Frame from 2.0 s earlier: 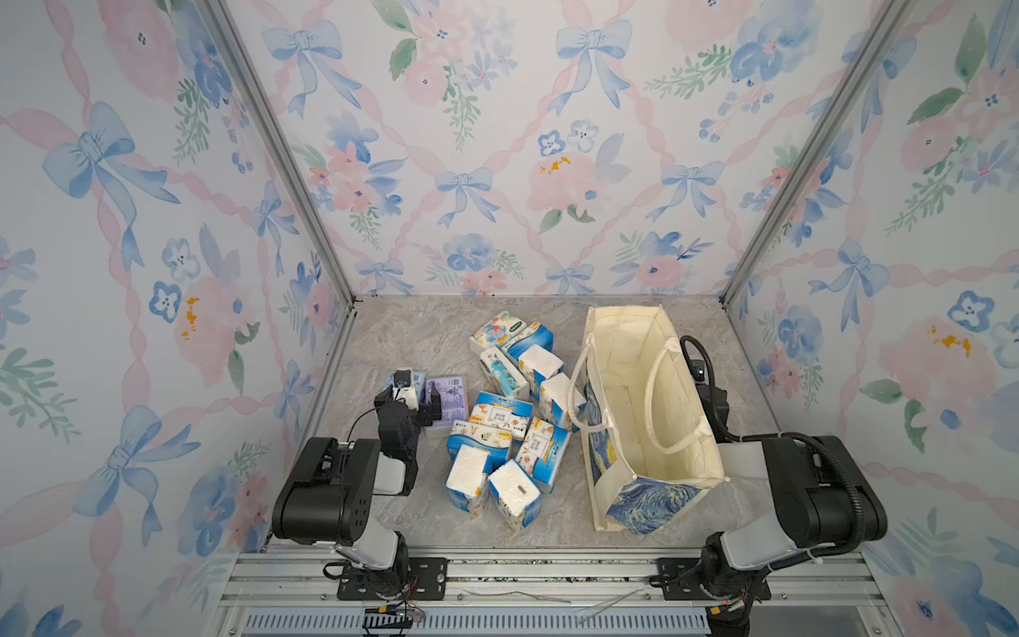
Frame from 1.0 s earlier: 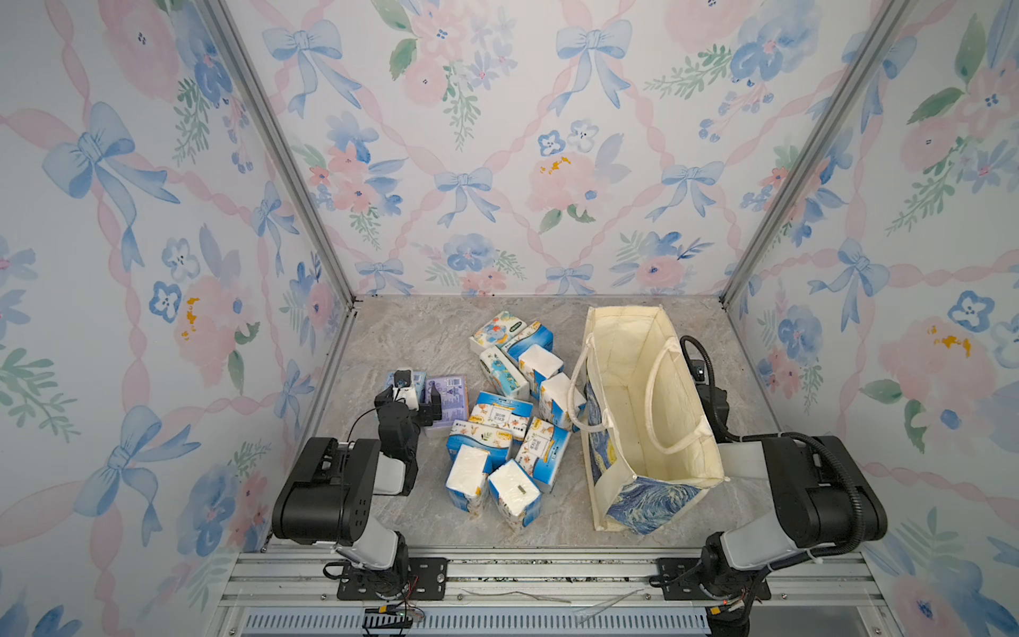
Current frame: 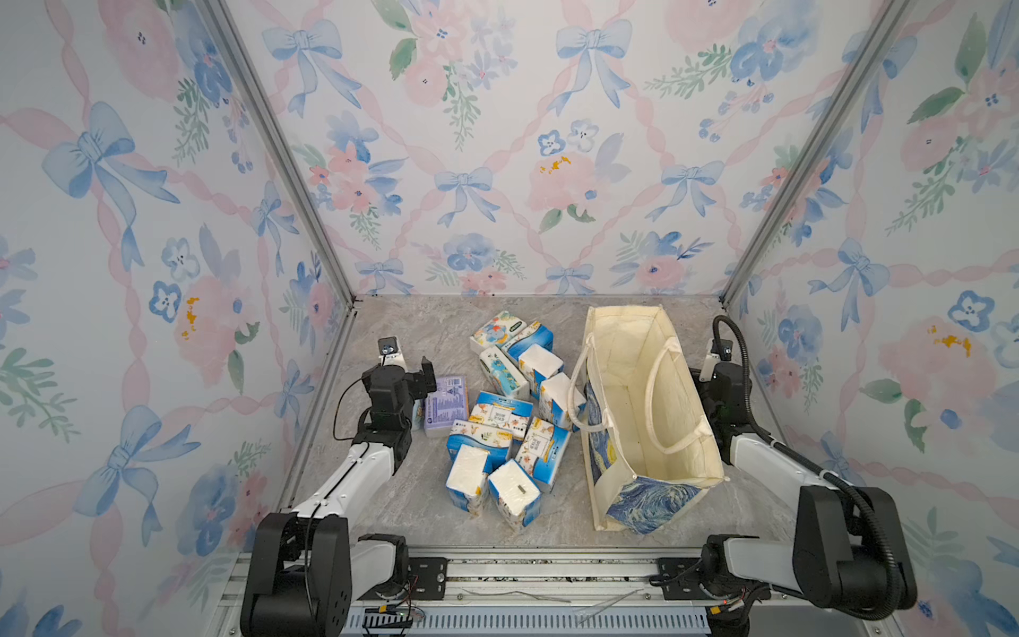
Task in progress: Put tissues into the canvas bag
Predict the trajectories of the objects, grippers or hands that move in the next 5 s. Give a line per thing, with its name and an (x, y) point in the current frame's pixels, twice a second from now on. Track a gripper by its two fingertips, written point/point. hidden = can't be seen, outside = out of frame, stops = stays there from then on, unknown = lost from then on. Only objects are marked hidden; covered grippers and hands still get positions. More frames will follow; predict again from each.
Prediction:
blue and white tissue pack: (514, 494) (514, 494) (514, 494) (514, 494) (514, 494) (514, 494) (514, 494) (517, 497) (574, 400) (643, 317) (627, 341)
robot's left gripper: (383, 366)/(424, 360) (406, 357)/(441, 352) (434, 346)/(468, 346) (436, 351)/(471, 352) (429, 353)/(466, 353) (429, 358)/(466, 357) (429, 360)/(466, 360) (429, 362)/(466, 361) (430, 362)/(466, 361) (432, 364)/(469, 363) (435, 374)/(472, 373)
robot's right gripper: (679, 361)/(719, 367) (698, 349)/(743, 358) (667, 332)/(714, 323) (545, 418)/(569, 367) (503, 503)/(524, 453) (497, 503)/(526, 465) (495, 504)/(525, 469) (504, 499)/(520, 479) (527, 440)/(544, 419) (638, 330)/(669, 319) (625, 343)/(653, 336)

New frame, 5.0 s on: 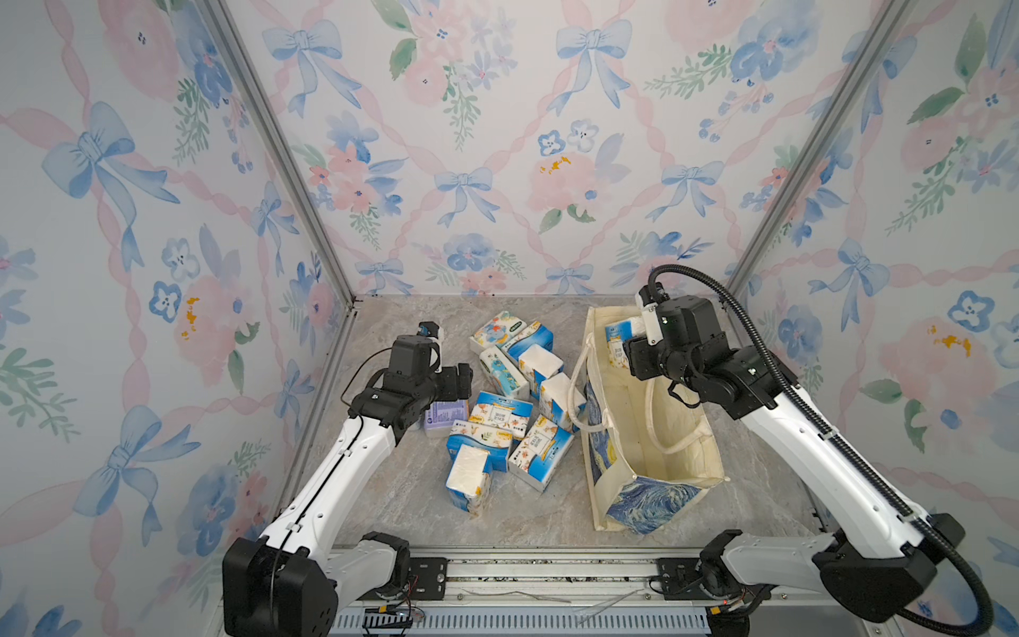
blue and white tissue pack: (627, 341) (623, 404) stops
blue and white tissue pack: (468, 478) (468, 478) (468, 478) (468, 478) (468, 478) (468, 480) (479, 451) (508, 371) (568, 333) (648, 339) (626, 379)
robot's left gripper: (435, 374)/(472, 373) (441, 397)/(478, 397) (439, 411)/(476, 412) (446, 423)/(483, 424) (455, 447)/(493, 449) (455, 467)/(494, 470) (457, 480)/(481, 482) (480, 419)/(501, 422) (546, 331)/(566, 340) (626, 332)/(643, 343) (617, 349)/(644, 366)
robot's right gripper: (625, 343)/(653, 336) (604, 359)/(635, 349) (615, 339)/(649, 330) (668, 347)/(711, 344) (665, 344)/(708, 342) (669, 346)/(712, 345) (667, 347)/(709, 345) (673, 346)/(716, 347) (664, 358)/(698, 357) stops

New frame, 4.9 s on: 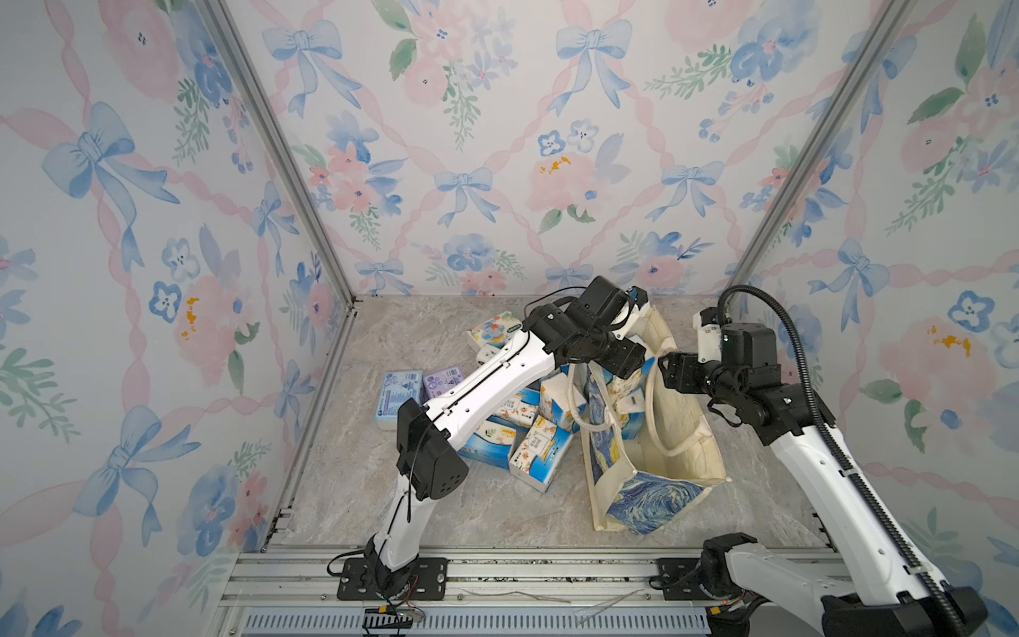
robot's left gripper: (617, 347)/(643, 364) (624, 345)/(650, 362) (616, 345)/(645, 366) (609, 332)/(637, 358) (464, 341)/(500, 348) (435, 380)/(467, 377) (426, 371)/(462, 366) (413, 365)/(451, 358) (403, 362)/(442, 355) (389, 361)/(431, 351) (387, 362)/(430, 351)
robot's right gripper: (660, 359)/(694, 359) (660, 358)/(693, 358) (659, 358)/(693, 358) (656, 358)/(691, 358) (658, 355)/(694, 354) (617, 335)/(655, 314) (497, 412)/(517, 371) (476, 462)/(492, 421) (479, 459)/(495, 420) stops

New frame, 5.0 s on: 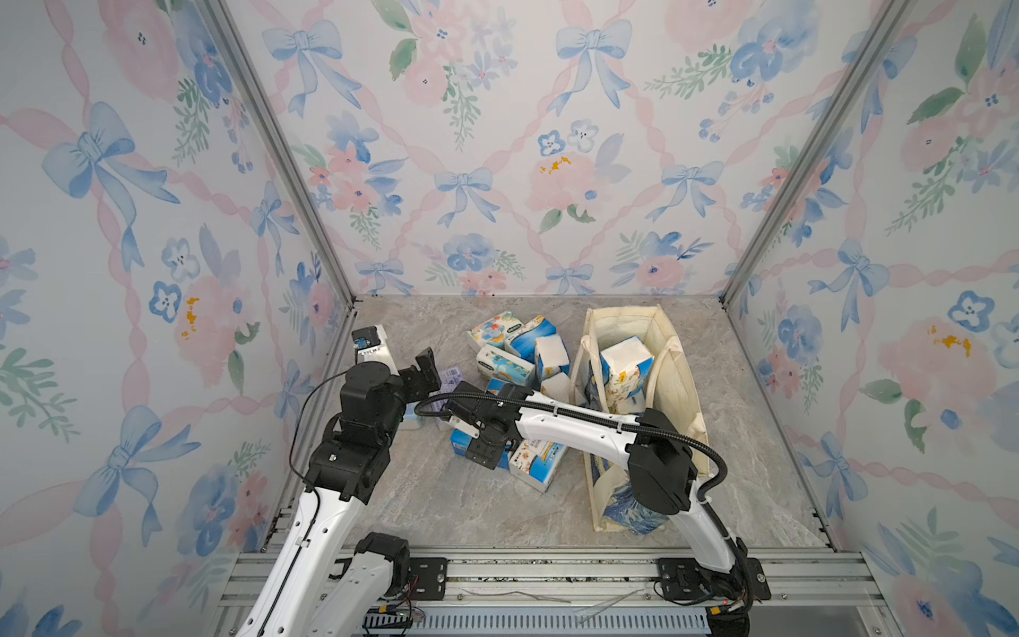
blue floral tissue pack: (482, 441) (481, 444) (463, 409) (529, 412) (594, 414) (633, 418) (632, 425) (628, 433) (622, 440) (616, 447) (616, 447)
robot's left gripper: (388, 362)/(430, 351) (362, 364)/(408, 349) (349, 366)/(396, 350) (382, 365)/(425, 355) (402, 366)/(443, 358) (409, 366)/(449, 360) (412, 369)/(451, 363) (418, 372)/(451, 367) (420, 372)/(453, 368) (423, 394)/(462, 388) (397, 392)/(435, 382)
robot's right gripper: (479, 453)/(493, 421) (480, 448)/(488, 431) (468, 412)/(479, 393) (580, 348)/(600, 329) (648, 393)/(669, 379) (633, 425)/(651, 411) (625, 428)/(650, 409) (623, 408)/(654, 386) (668, 363)/(710, 354) (657, 366)/(697, 357) (654, 368)/(694, 358)

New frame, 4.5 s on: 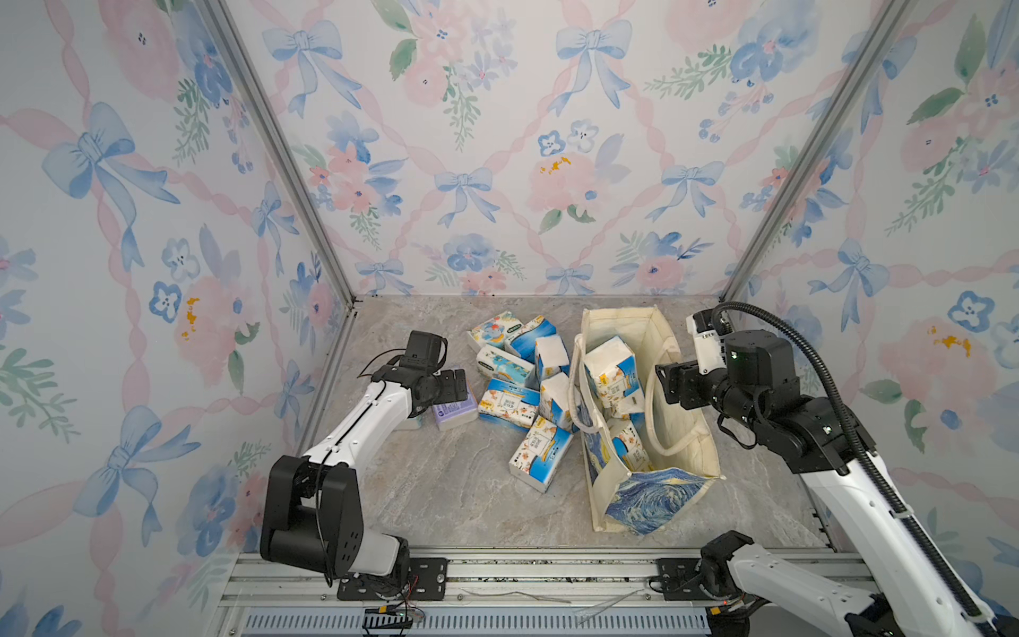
light blue tissue pack: (400, 398) (400, 399) (401, 400) (401, 401) (411, 396) (415, 389) (455, 374) (550, 348) (630, 335) (647, 366) (645, 385)
robot's left gripper: (423, 394)/(462, 388) (397, 392)/(435, 382) (379, 401)/(417, 390) (377, 403)/(414, 393) (398, 396)/(419, 389) (407, 394)/(417, 390) (423, 364)/(432, 362) (518, 319)/(528, 321) (621, 325)/(631, 332) (632, 360)/(645, 367) (624, 373)/(644, 384)

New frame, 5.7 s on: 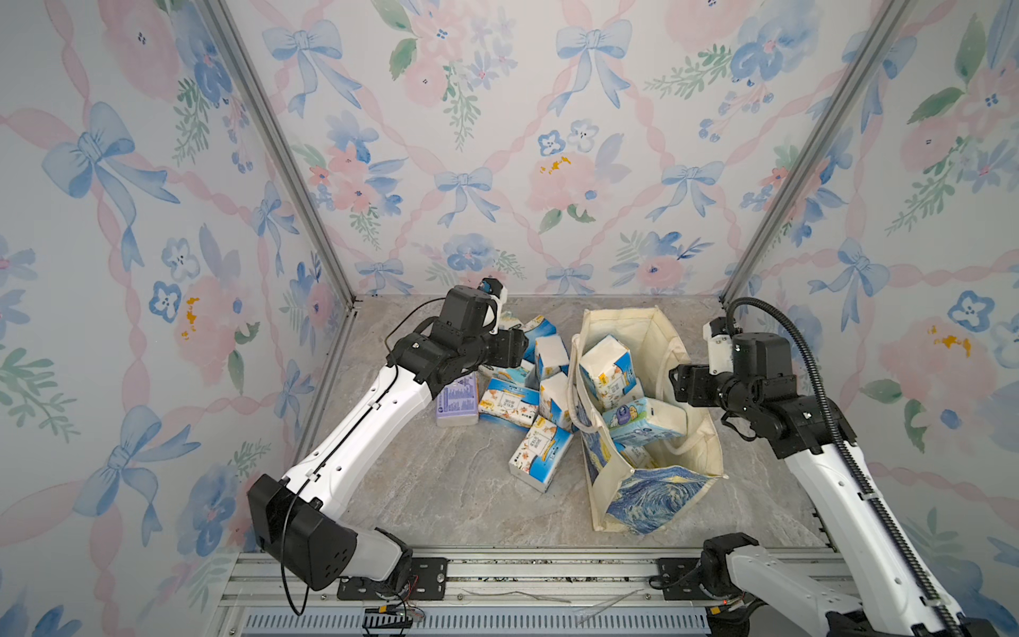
purple tissue pack: (457, 395) (457, 395) (457, 395) (458, 394) (464, 388) (484, 361) (505, 334) (564, 326) (626, 338) (644, 358) (643, 368)
robot's left gripper: (499, 338)/(529, 343) (436, 382)/(467, 378) (425, 395)/(448, 388) (438, 398)/(453, 392) (446, 393)/(449, 391) (443, 384)/(445, 383) (464, 339)/(466, 339) (539, 308)/(541, 309) (617, 329)/(619, 330) (624, 346)/(632, 349) (622, 364)/(636, 370)

